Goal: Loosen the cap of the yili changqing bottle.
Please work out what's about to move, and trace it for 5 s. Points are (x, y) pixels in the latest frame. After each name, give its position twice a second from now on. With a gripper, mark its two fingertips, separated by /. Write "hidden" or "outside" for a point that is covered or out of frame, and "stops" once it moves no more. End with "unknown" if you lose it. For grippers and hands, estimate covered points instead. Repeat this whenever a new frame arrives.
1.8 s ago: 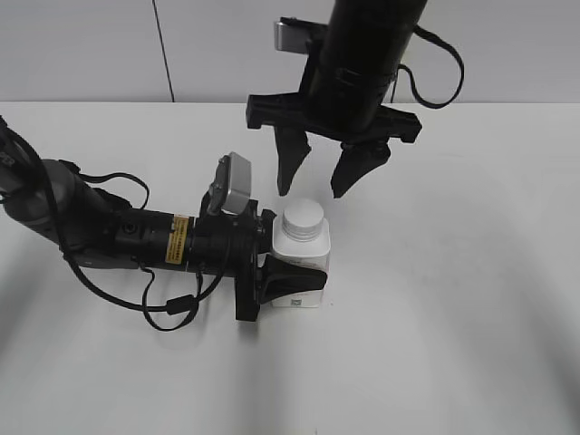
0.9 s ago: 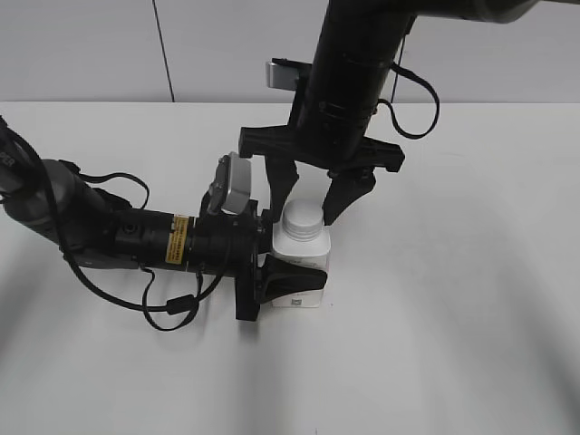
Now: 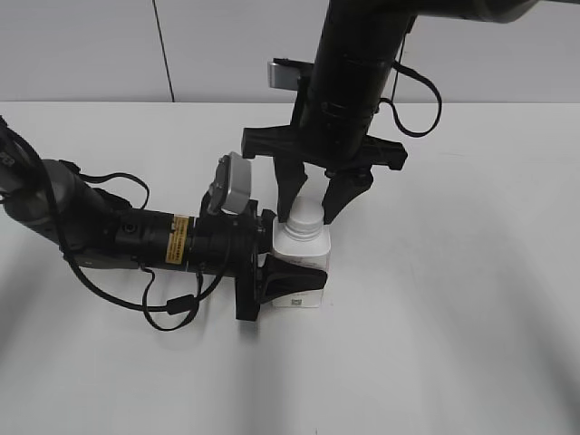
white bottle cap: (305, 215) (305, 215) (304, 216) (304, 216) (306, 204) (373, 188) (453, 173) (492, 180) (480, 217) (474, 230) (469, 232)
robot's right gripper: (283, 216)/(320, 217) (293, 222)/(320, 209) (302, 227)/(313, 204) (301, 229)/(307, 204) (302, 218)/(306, 193) (331, 183)/(342, 160) (448, 140)/(476, 134) (472, 204)/(501, 202) (460, 230)/(488, 230) (453, 230)/(492, 229) (454, 234)/(494, 234)

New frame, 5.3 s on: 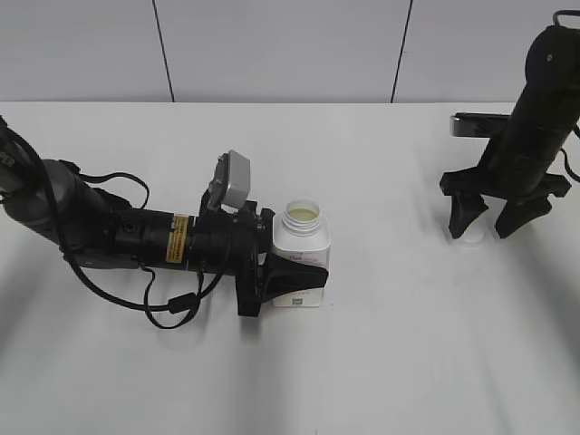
robot's left gripper: (324, 253)/(328, 279) (323, 247)/(330, 278) (327, 235)/(333, 267) (331, 216)/(335, 250) (334, 172)/(339, 207) (291, 83)/(308, 110) (74, 66)/(117, 84) (57, 119)/(104, 120) (39, 129)/(89, 132) (6, 154)/(58, 156) outside/(35, 145)
robot's right gripper: (454, 234)/(495, 234) (454, 215)/(494, 215) (455, 216)/(496, 216) (456, 205)/(497, 205) (458, 150)/(498, 150) (453, 126)/(493, 128) (442, 123)/(482, 128) (449, 105)/(490, 109) (453, 99)/(495, 104) (503, 111)/(552, 116) outside

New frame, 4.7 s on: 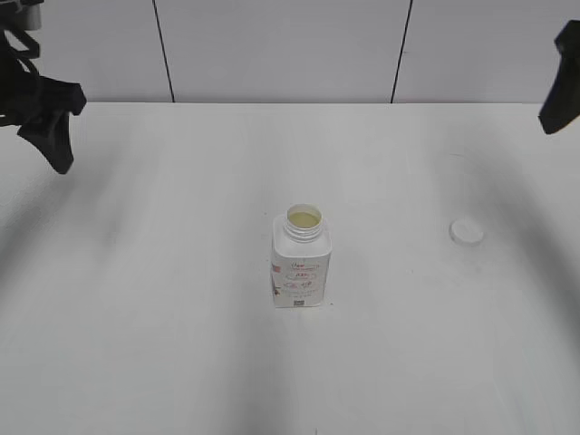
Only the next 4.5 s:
robot's left gripper: (10, 154)/(61, 156) outside outside outside stops
robot's right gripper: (550, 126)/outside outside outside outside stops

